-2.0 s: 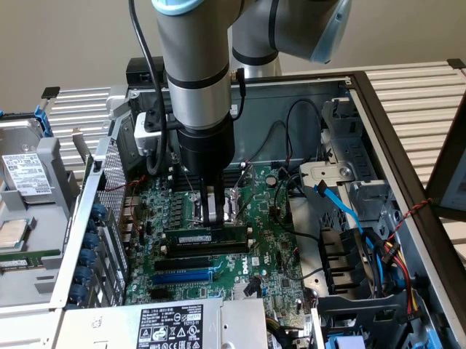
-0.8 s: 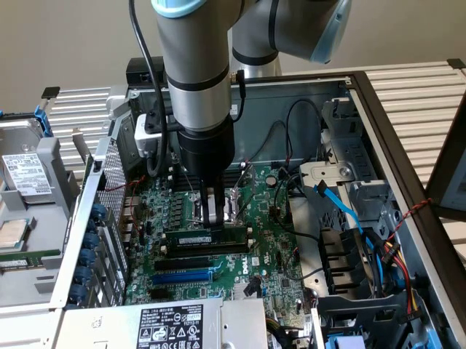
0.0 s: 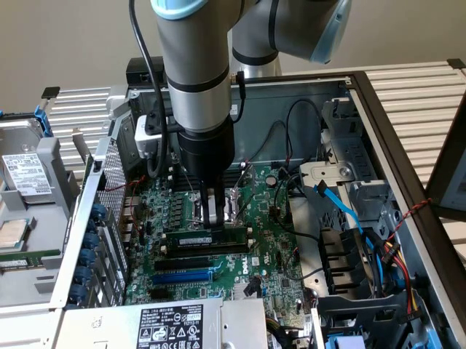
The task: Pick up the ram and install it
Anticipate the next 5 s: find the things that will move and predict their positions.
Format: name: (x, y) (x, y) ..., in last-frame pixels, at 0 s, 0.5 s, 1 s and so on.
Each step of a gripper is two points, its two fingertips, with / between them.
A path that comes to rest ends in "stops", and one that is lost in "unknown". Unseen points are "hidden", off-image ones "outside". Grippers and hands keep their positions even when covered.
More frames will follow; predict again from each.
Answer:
black two-finger gripper: (217, 240)/(216, 237) (217, 240)/(216, 237) (217, 241)/(216, 238) (217, 241)/(216, 238) (217, 241)/(216, 238) (217, 241)/(216, 238) (217, 241)/(216, 238) (217, 242)/(216, 236) (217, 244)/(216, 234) (217, 239)/(216, 230) (217, 235)/(216, 225)

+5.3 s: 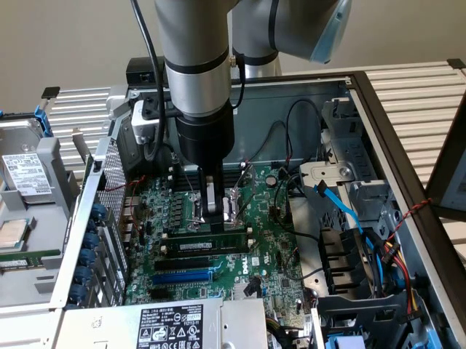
black two-finger gripper: (217, 233)/(216, 223) (217, 233)/(216, 223) (217, 232)/(216, 225) (217, 230)/(216, 227) (217, 232)/(216, 229) (217, 235)/(216, 232) (217, 237)/(216, 235) (217, 238)/(216, 235) (209, 235)/(209, 232) (199, 233)/(199, 230) (197, 237)/(197, 234)

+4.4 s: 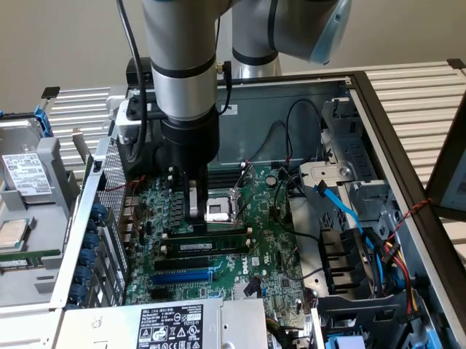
black two-finger gripper: (199, 232)/(199, 229) (198, 236)/(198, 234) (196, 238)/(196, 236) (196, 237)/(196, 234) (197, 235)/(197, 232) (201, 234)/(201, 231) (205, 233)/(205, 230) (210, 232)/(210, 229) (214, 231)/(214, 228) stops

